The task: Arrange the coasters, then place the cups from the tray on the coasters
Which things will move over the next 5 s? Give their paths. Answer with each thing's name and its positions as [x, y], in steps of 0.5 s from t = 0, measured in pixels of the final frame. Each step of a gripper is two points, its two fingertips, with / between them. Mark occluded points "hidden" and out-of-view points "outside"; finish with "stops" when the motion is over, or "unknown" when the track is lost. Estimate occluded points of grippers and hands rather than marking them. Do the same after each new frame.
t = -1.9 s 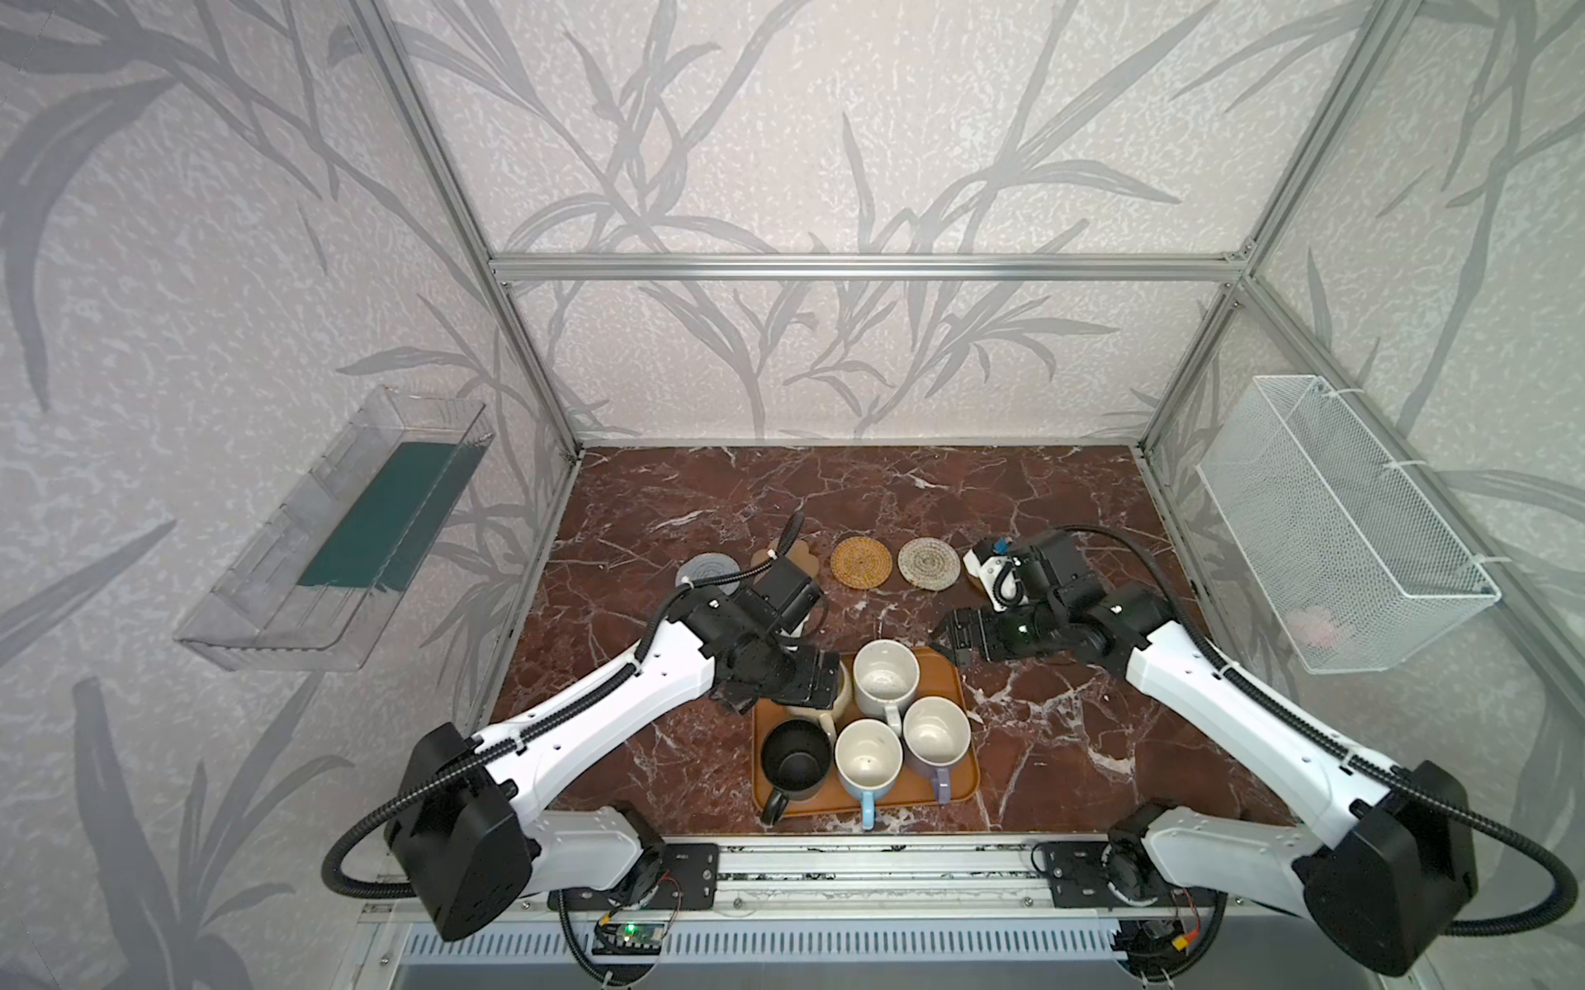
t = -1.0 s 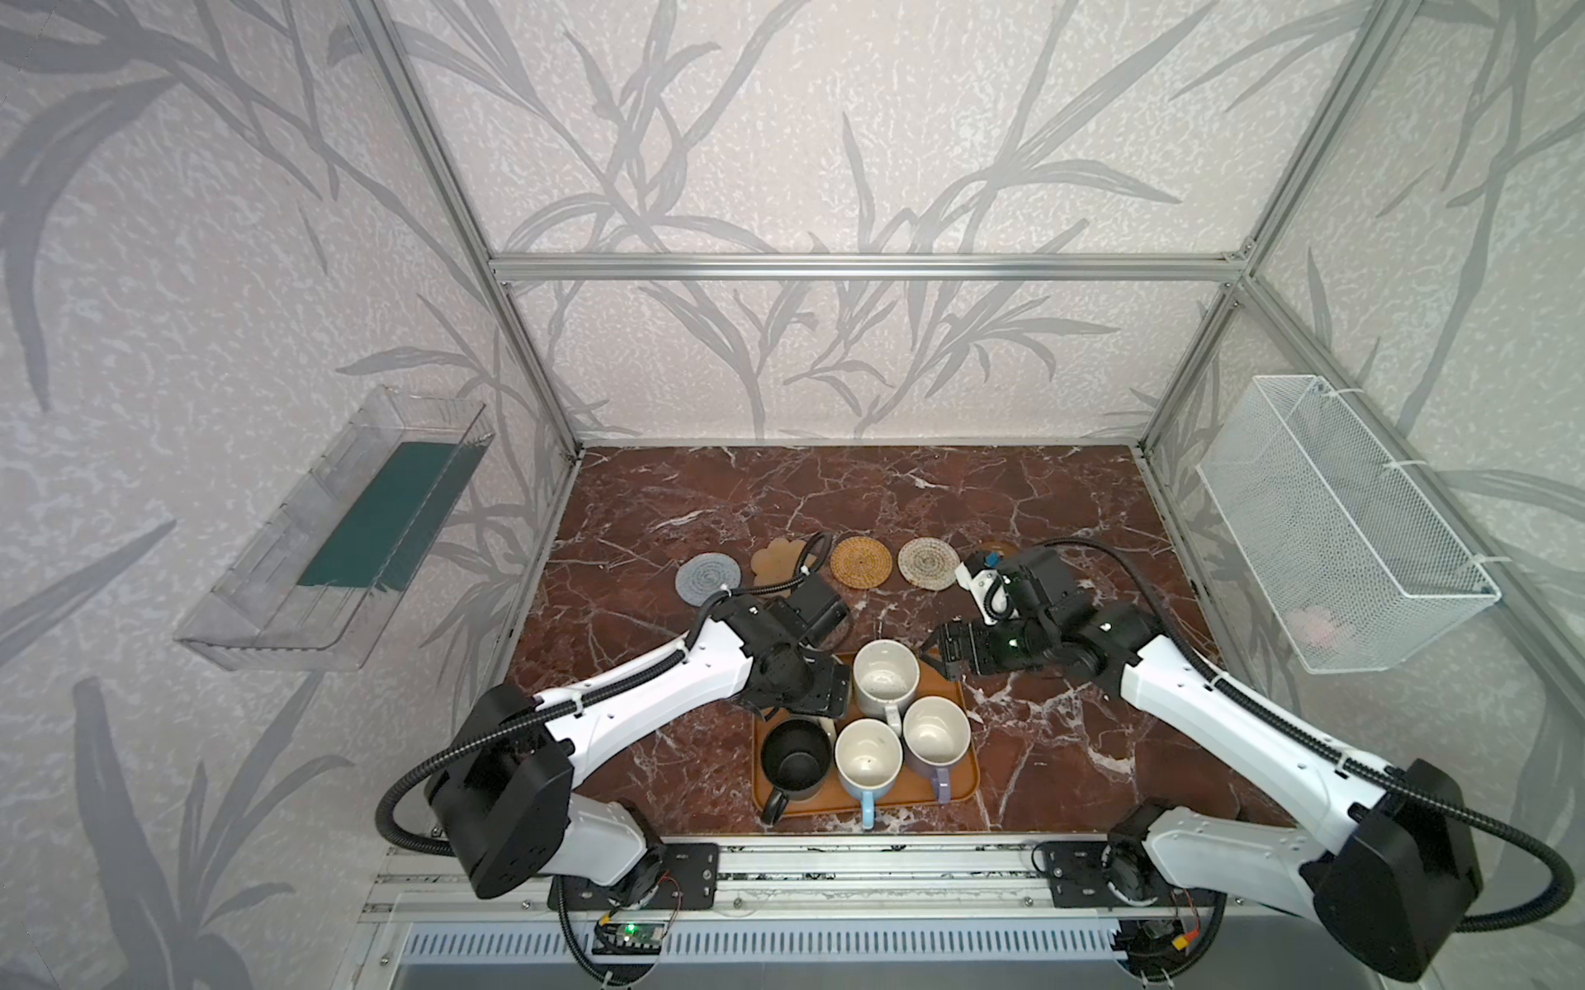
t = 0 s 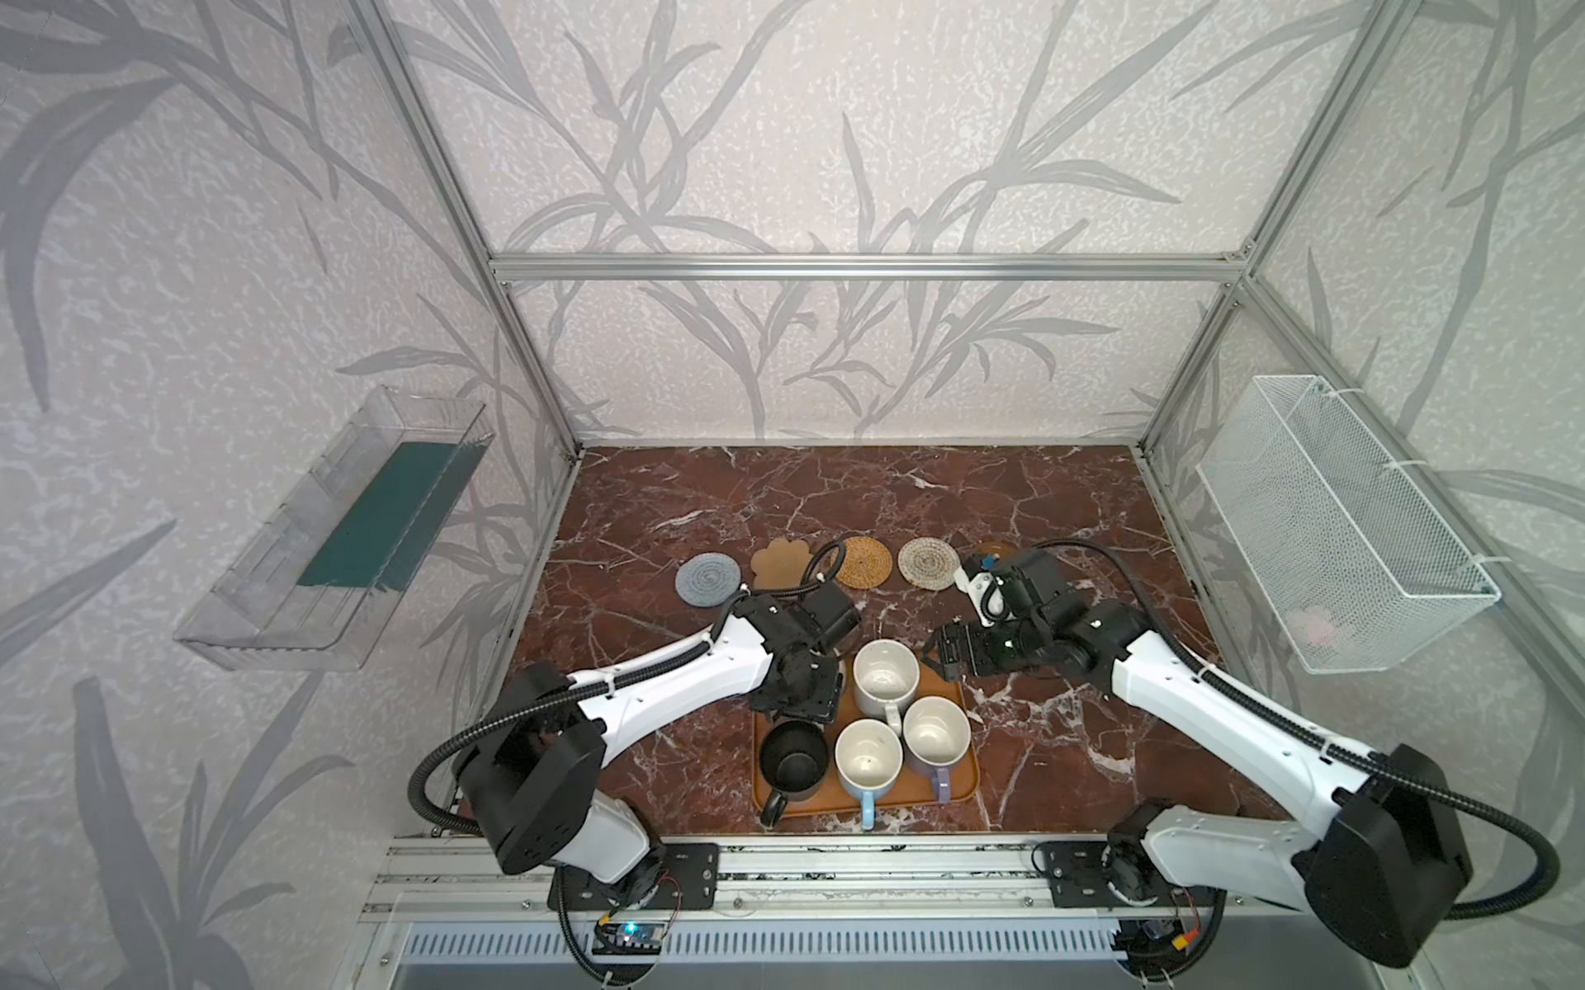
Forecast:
robot's left gripper: [779, 703]/[825, 711] [790, 697]/[828, 702] [802, 700]/[835, 703] [808, 705]/[834, 706] [812, 709]/[832, 710] [812, 712]/[824, 712] [812, 696]/[824, 695] [803, 690]/[815, 690] [795, 686]/[807, 686] [788, 665]/[799, 665] [764, 632]/[775, 632]
robot's right gripper: [921, 658]/[974, 652] [920, 658]/[974, 652] [921, 659]/[975, 654] [921, 658]/[974, 652] [921, 658]/[974, 652] [921, 658]/[974, 652] [921, 658]/[974, 652] [920, 658]/[974, 652] [918, 656]/[971, 651] [910, 640]/[962, 635] [866, 610]/[914, 600]

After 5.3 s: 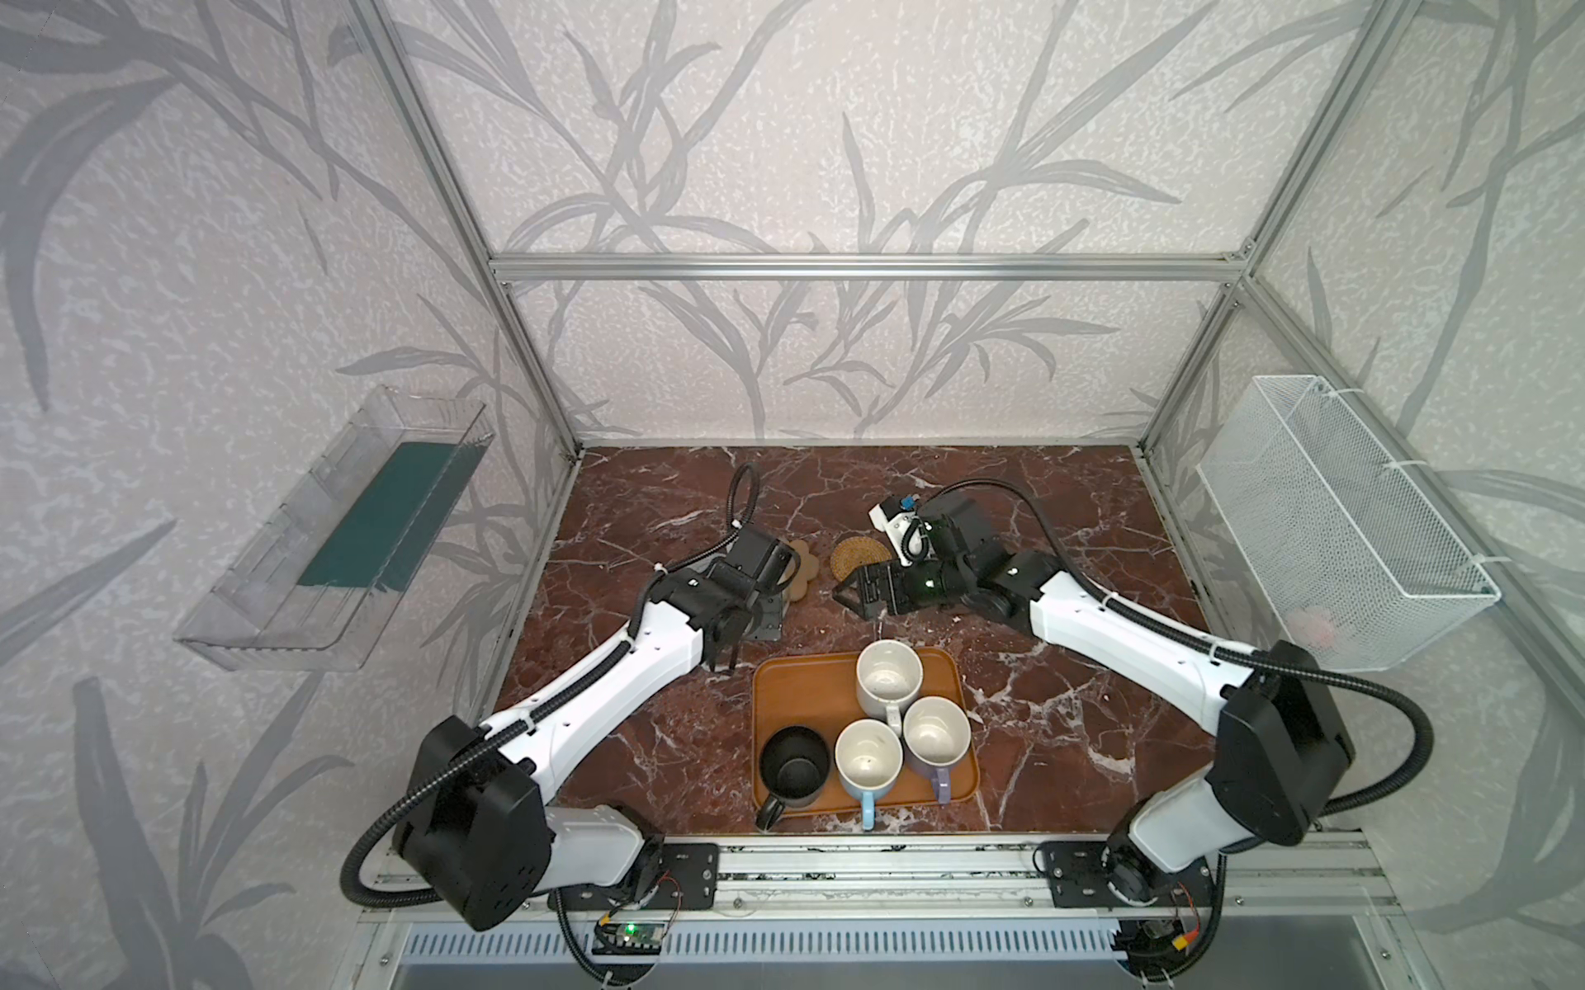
robot's left gripper: [744, 611]/[755, 612] [712, 581]/[723, 580] [700, 576]/[710, 575] [692, 566]/[702, 565] [692, 571]/[703, 570] [698, 577]/[708, 575] [697, 596]/[711, 594] [678, 603]/[725, 594] [652, 573]/[717, 555] [697, 594]/[758, 577] [756, 620]/[808, 602]
robot's right gripper: [833, 595]/[879, 586] [792, 565]/[834, 559] [783, 555]/[824, 549] [784, 562]/[824, 556] [789, 573]/[830, 565] [791, 576]/[833, 569] [793, 575]/[835, 567] [794, 572]/[837, 564] [817, 576]/[871, 561] [872, 645]/[926, 624] [893, 697]/[922, 688]

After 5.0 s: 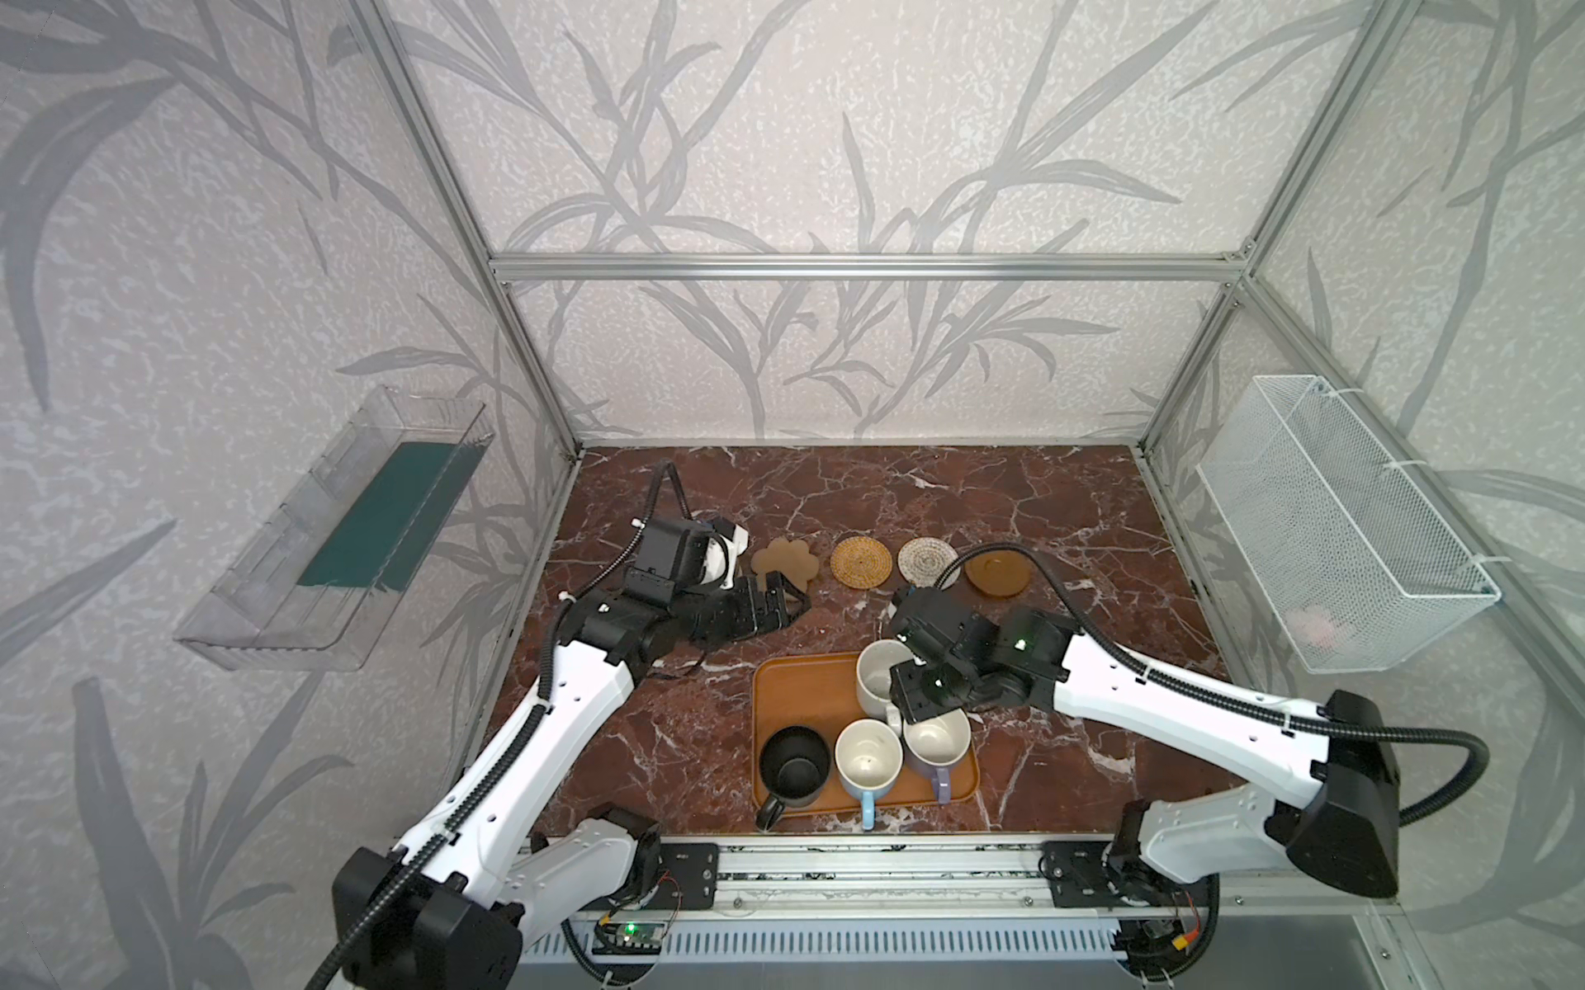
white speckled mug: [889, 678] [889, 678] [889, 678] [888, 677] [885, 675] [883, 672] [882, 671] [883, 671] [882, 668] [874, 653] [855, 611]
robot's left gripper: [756, 620]/[808, 602] [772, 635]/[822, 617] [776, 637]/[826, 620] [781, 643]/[829, 625] [772, 646]/[822, 629] [770, 648]/[821, 631] [767, 648]/[819, 632] [766, 646]/[818, 630] [768, 641]/[818, 623] [772, 632]/[818, 609] [763, 610]/[808, 580]
robot's right gripper: [893, 697]/[922, 688] [881, 709]/[898, 703] [883, 712]/[896, 708] [885, 712]/[898, 708] [881, 707]/[896, 703] [881, 705]/[900, 700] [882, 704]/[901, 699] [890, 702]/[903, 698] [890, 701]/[902, 697] [886, 688]/[898, 684] [867, 648]/[880, 644]

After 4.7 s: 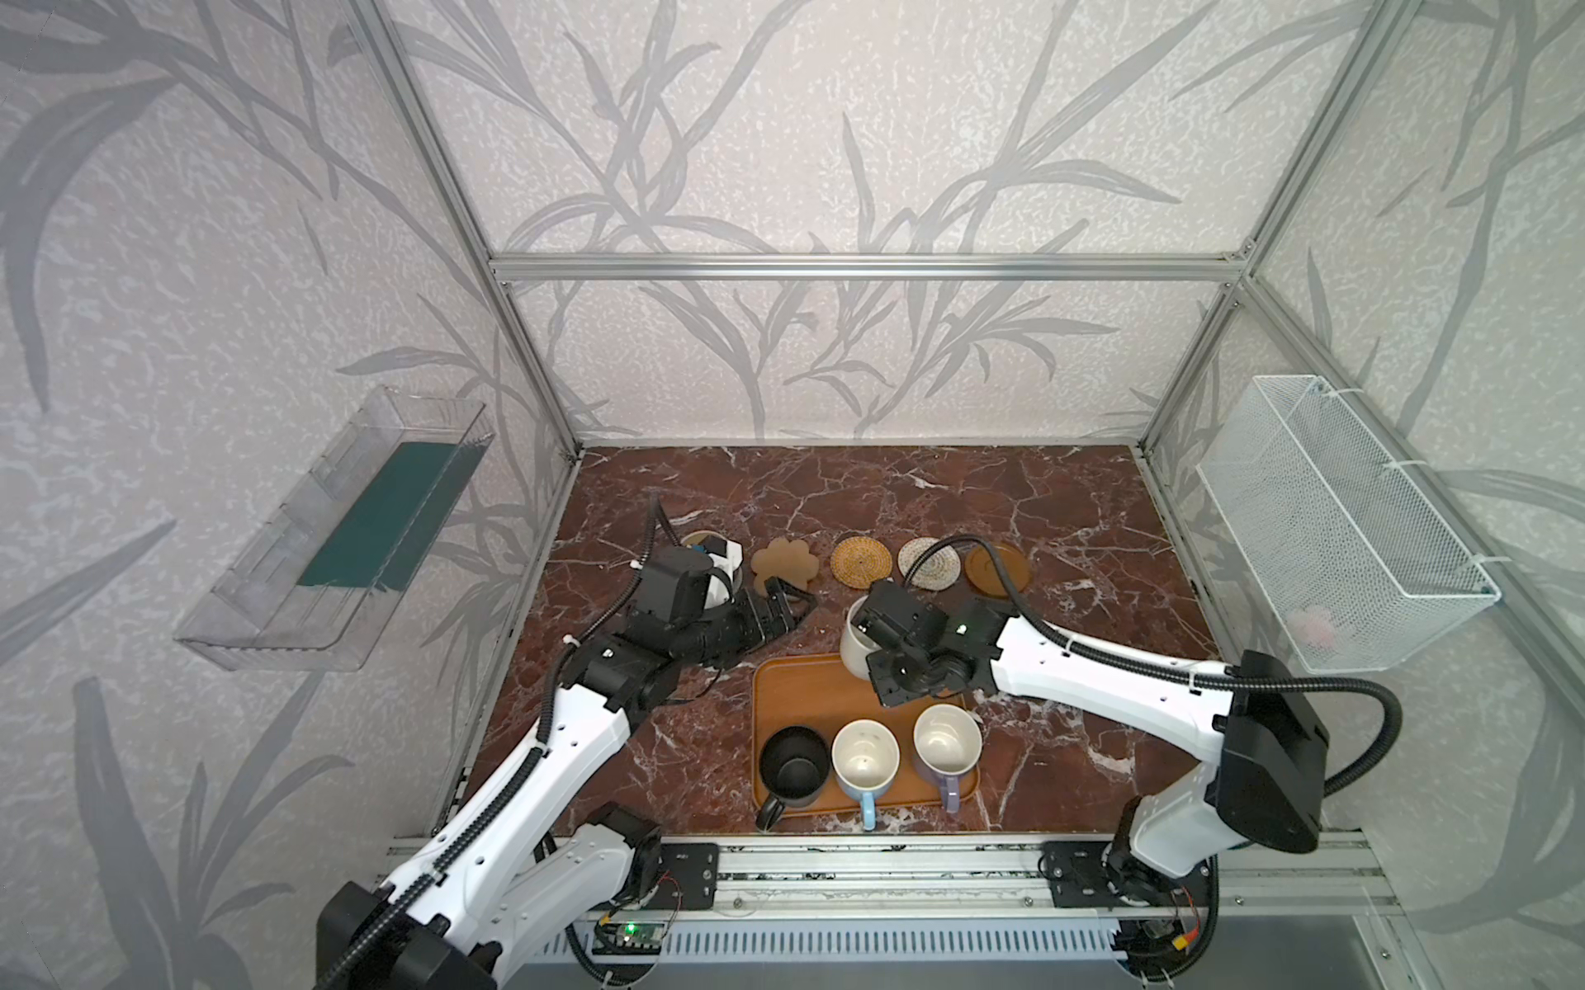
white speckled mug: [872, 641] [844, 592] [812, 562] hidden hidden hidden hidden hidden hidden [783, 557] [783, 557]
robot's left gripper: [771, 630]/[815, 602] [737, 604]/[784, 572] [699, 594]/[748, 560] [684, 594]/[731, 557] [682, 592]/[725, 553] [683, 594]/[726, 556] [685, 599]/[727, 561] [685, 601]/[727, 563] [685, 605]/[727, 567] [682, 610]/[725, 572] [687, 624]/[733, 588]
robot's right gripper: [884, 679]/[896, 675] [858, 632]/[871, 628] [832, 604]/[844, 599] [792, 584]/[805, 581] [789, 585]/[801, 583] [783, 587]/[794, 585] [784, 582]/[795, 580] [786, 586]/[798, 584] [776, 583]/[799, 580] stops

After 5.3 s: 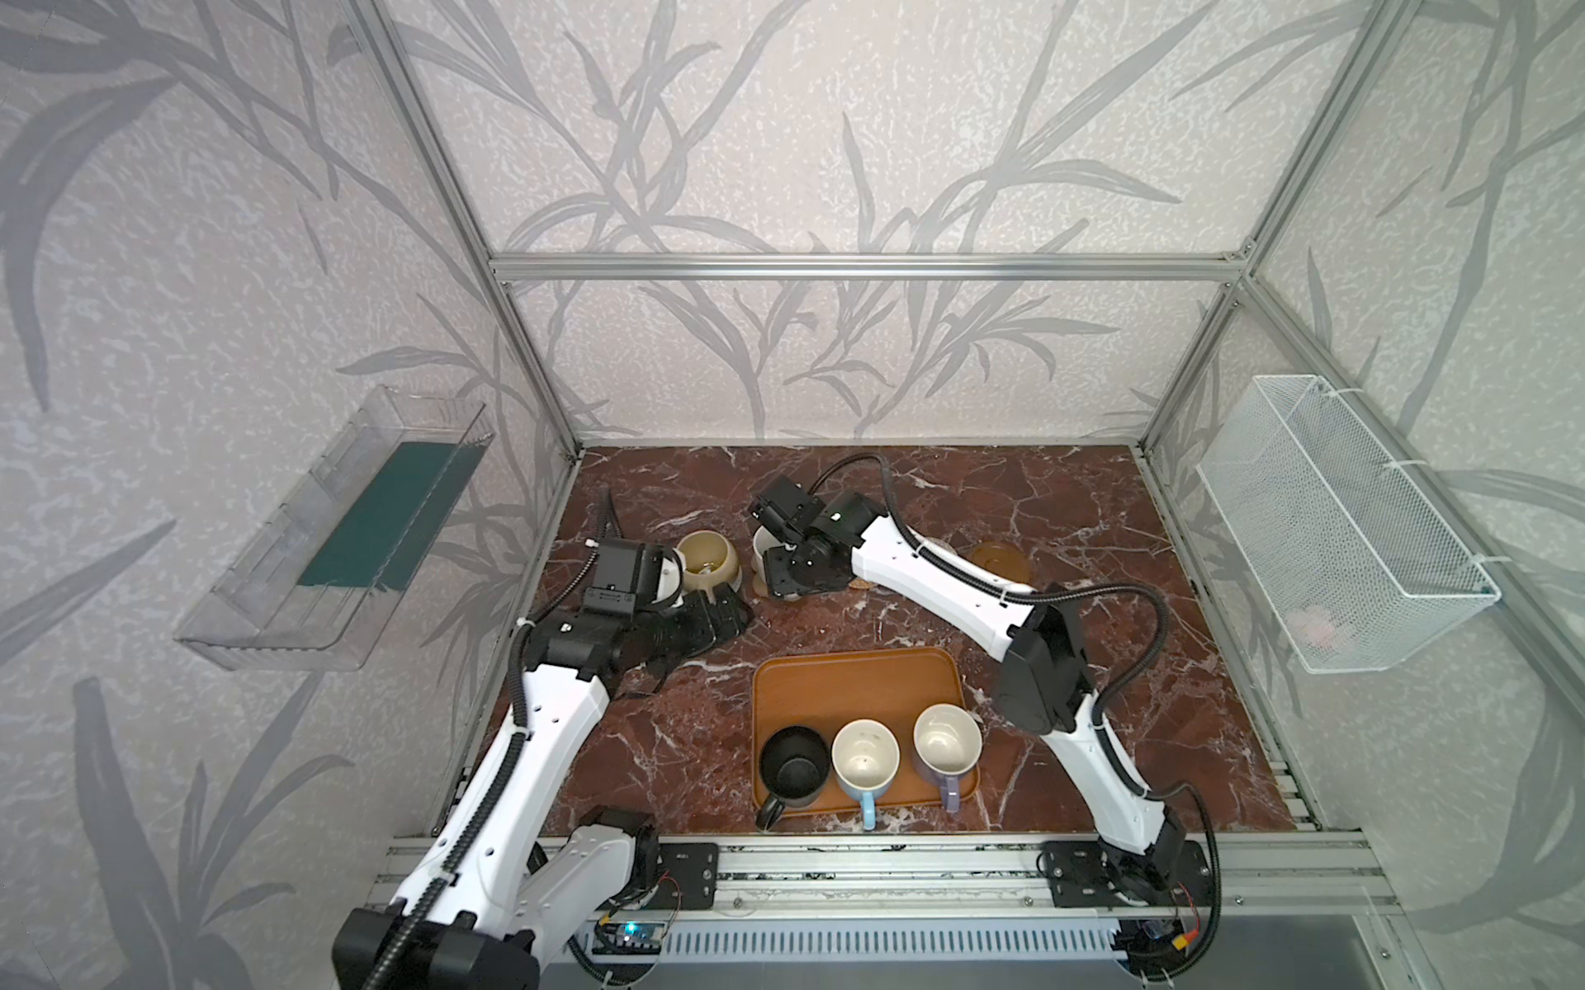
black mug: [792, 767] [792, 767] [792, 767] [792, 767] [792, 766] [792, 762] hidden hidden [792, 730] stops
robot's left gripper: [698, 643]/[752, 614] [725, 694]/[784, 673] [744, 744]/[811, 733] [747, 767]/[818, 773] [748, 784]/[818, 798] [754, 794]/[804, 804] [767, 786]/[800, 792] [775, 778]/[797, 781] [777, 774]/[793, 777] stops
robot's right gripper: [772, 585]/[814, 580] [818, 583]/[877, 569] [877, 638]/[928, 612] [889, 674]/[930, 637] [892, 677]/[934, 638] [892, 677]/[934, 639] [888, 674]/[930, 638] [884, 678]/[927, 644] stops

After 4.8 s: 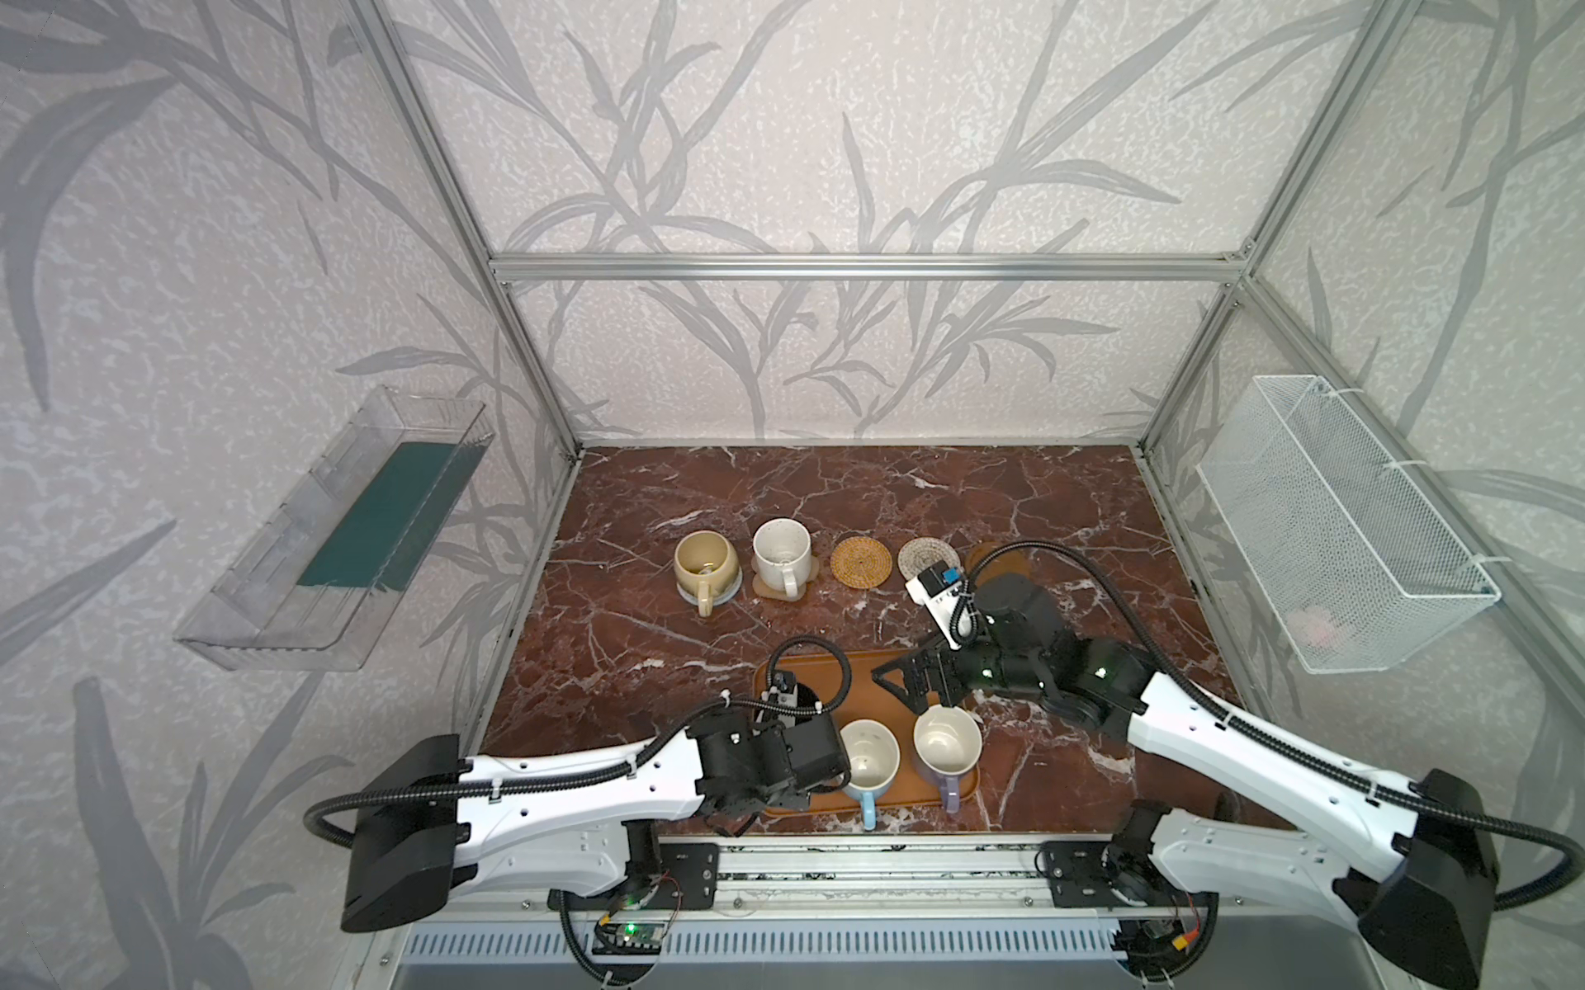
black mug: [790, 723] [789, 712] [792, 680] [797, 648] hidden hidden hidden hidden hidden hidden hidden
robot's left gripper: [771, 768]/[792, 771] [766, 763]/[776, 765] [772, 724]/[783, 725] [784, 648]/[795, 650] [817, 592]/[827, 593] [836, 561]/[845, 561] [859, 548]/[868, 548] [857, 560]/[865, 561] stops
robot's right gripper: [874, 675]/[917, 647] [876, 673]/[919, 644] [877, 671]/[921, 643] [865, 634]/[910, 608] [874, 582]/[923, 562] [919, 544]/[969, 544] [926, 553]/[974, 557] [929, 565]/[977, 569] stops

